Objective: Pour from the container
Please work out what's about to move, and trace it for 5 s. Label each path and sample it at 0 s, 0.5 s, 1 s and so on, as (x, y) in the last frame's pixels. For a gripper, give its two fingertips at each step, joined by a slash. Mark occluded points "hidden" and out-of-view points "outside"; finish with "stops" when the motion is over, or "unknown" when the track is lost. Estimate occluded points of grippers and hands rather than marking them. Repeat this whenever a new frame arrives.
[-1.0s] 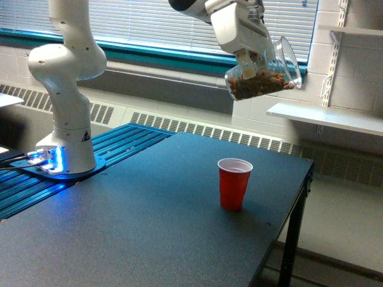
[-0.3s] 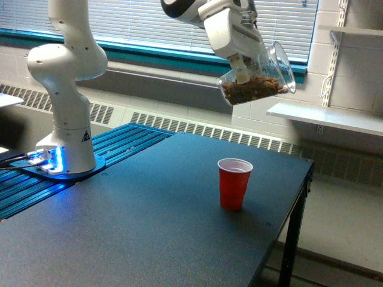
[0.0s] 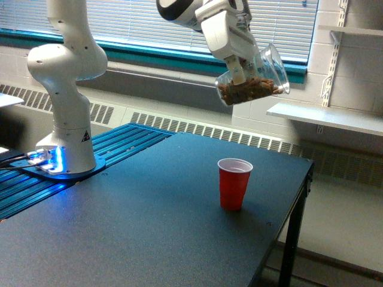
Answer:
clear plastic container of nuts: (253, 78) (242, 89) (231, 100) (219, 111) (205, 122) (201, 128) (205, 132) (210, 131) (214, 130) (211, 130) (215, 127)
gripper: (246, 87)/(248, 87) (235, 97)/(236, 97) (229, 107)/(229, 107) (212, 118)/(212, 118) (200, 127)/(200, 127) (197, 133)/(197, 133) (201, 136)/(200, 136) (210, 134)/(210, 134) (210, 133)/(209, 133) (207, 133)/(206, 133) (211, 129)/(210, 129)

